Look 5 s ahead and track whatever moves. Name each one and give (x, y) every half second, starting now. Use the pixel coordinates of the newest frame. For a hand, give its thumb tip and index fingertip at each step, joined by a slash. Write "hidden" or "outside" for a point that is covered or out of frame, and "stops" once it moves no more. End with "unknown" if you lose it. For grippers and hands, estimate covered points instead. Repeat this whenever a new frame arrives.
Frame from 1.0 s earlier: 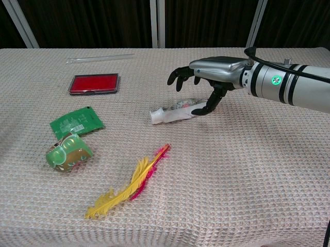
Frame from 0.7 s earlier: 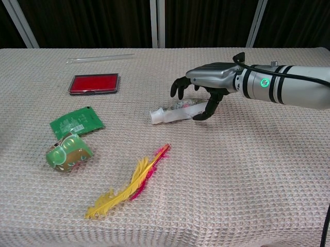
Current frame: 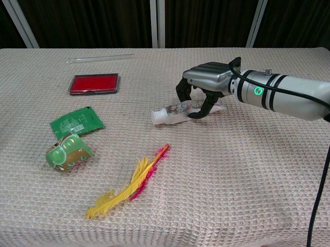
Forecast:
floral toothpaste tube: (187, 112) (188, 114) (188, 93) (168, 62) (156, 65) (149, 61) (147, 61) (147, 62) (147, 62) (149, 62) (152, 62)
left robot hand: outside outside outside (56, 44)/(72, 12) (91, 49)/(106, 20) (107, 33)/(113, 22) (108, 38)/(112, 24) (113, 33)/(115, 25) (113, 34)/(114, 26) (111, 34)/(109, 27) (111, 34)/(110, 27)
right robot hand: (189, 115)/(183, 101) (186, 118)/(183, 105) (185, 96)/(188, 84) (166, 67)/(174, 55) (153, 71)/(159, 58) (145, 67)/(154, 55) (143, 67)/(152, 55) (142, 69)/(152, 56) (142, 69)/(152, 56) (144, 68)/(152, 56) (146, 68)/(154, 56)

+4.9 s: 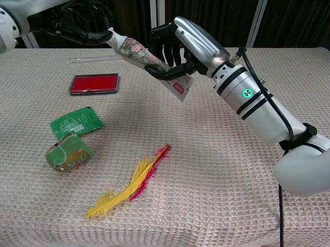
floral toothpaste tube: (152, 62) (152, 63) (152, 63) (151, 66) (150, 69) (153, 73) (154, 72) (154, 72) (179, 71) (193, 96) (199, 102)
left robot hand: (111, 34)/(110, 27) (111, 34)/(109, 27) (107, 30)/(110, 27) (105, 31)/(112, 29) (103, 33)/(111, 32) (101, 38)/(110, 38) (104, 41)/(114, 41) (105, 44)/(118, 43) (65, 32)/(75, 22) (54, 39)/(64, 28) (45, 35)/(55, 25)
right robot hand: (146, 68)/(154, 56) (146, 68)/(154, 56) (146, 69)/(154, 56) (146, 73)/(153, 59) (147, 76)/(153, 62) (150, 80)/(155, 65) (150, 79)/(155, 64) (150, 78)/(156, 64) (176, 77)/(182, 63) (189, 99)/(189, 87) (196, 105)/(195, 93)

